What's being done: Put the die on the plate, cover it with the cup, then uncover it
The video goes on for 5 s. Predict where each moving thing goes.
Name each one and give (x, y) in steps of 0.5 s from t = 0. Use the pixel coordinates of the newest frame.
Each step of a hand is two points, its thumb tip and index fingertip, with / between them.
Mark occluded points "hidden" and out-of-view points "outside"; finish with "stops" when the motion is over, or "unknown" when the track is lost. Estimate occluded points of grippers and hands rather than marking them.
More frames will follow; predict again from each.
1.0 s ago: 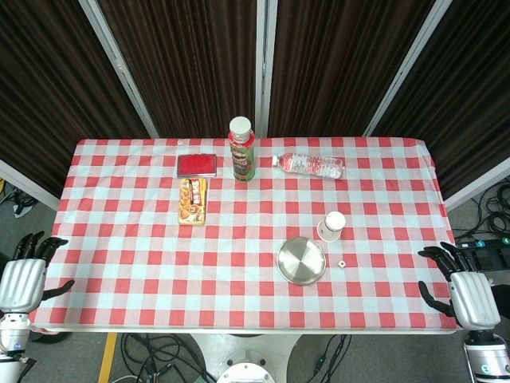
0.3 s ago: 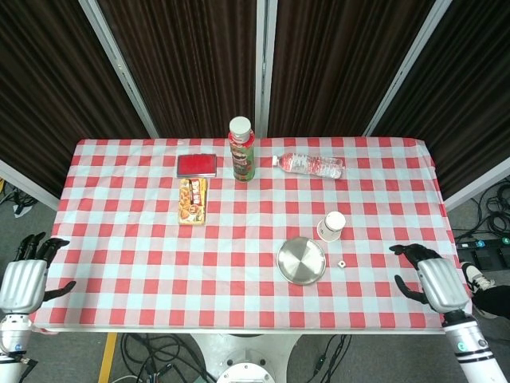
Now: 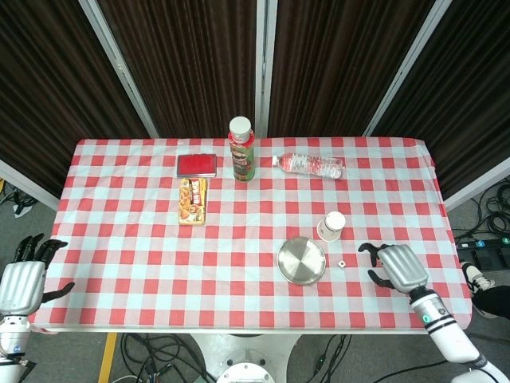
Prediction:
small white die: (342, 264) (342, 264) (342, 264) (330, 261) (305, 261) (300, 261) (300, 261) (300, 261) (300, 261) hidden hidden
white paper cup: (331, 227) (331, 227) (331, 227) (331, 227) (331, 227) (331, 227) (331, 227) (329, 227) (315, 235) (300, 255) (301, 246)
right robot hand: (369, 271)/(359, 250) (348, 270)/(339, 256) (344, 269)/(336, 258) (331, 266)/(325, 257) (315, 259)/(308, 238) (329, 243)/(320, 200) (343, 242)/(342, 200) (330, 238)/(328, 211) (318, 244)/(313, 221) (302, 265)/(294, 242) (304, 255)/(297, 232)

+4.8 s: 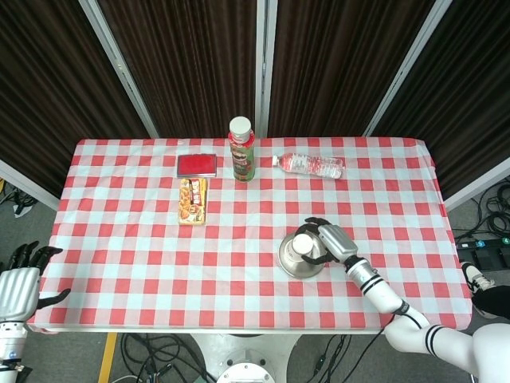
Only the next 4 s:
white paper cup: (300, 247) (303, 244) (304, 246) (304, 246) (303, 245) (303, 245) (305, 240) (327, 220) (328, 221)
right robot hand: (303, 256)/(296, 234) (305, 253)/(300, 230) (307, 255)/(300, 231) (306, 255)/(300, 232) (305, 254)/(299, 232) (305, 254)/(299, 231) (308, 249)/(301, 227) (329, 229)/(325, 203) (351, 227)/(351, 191)

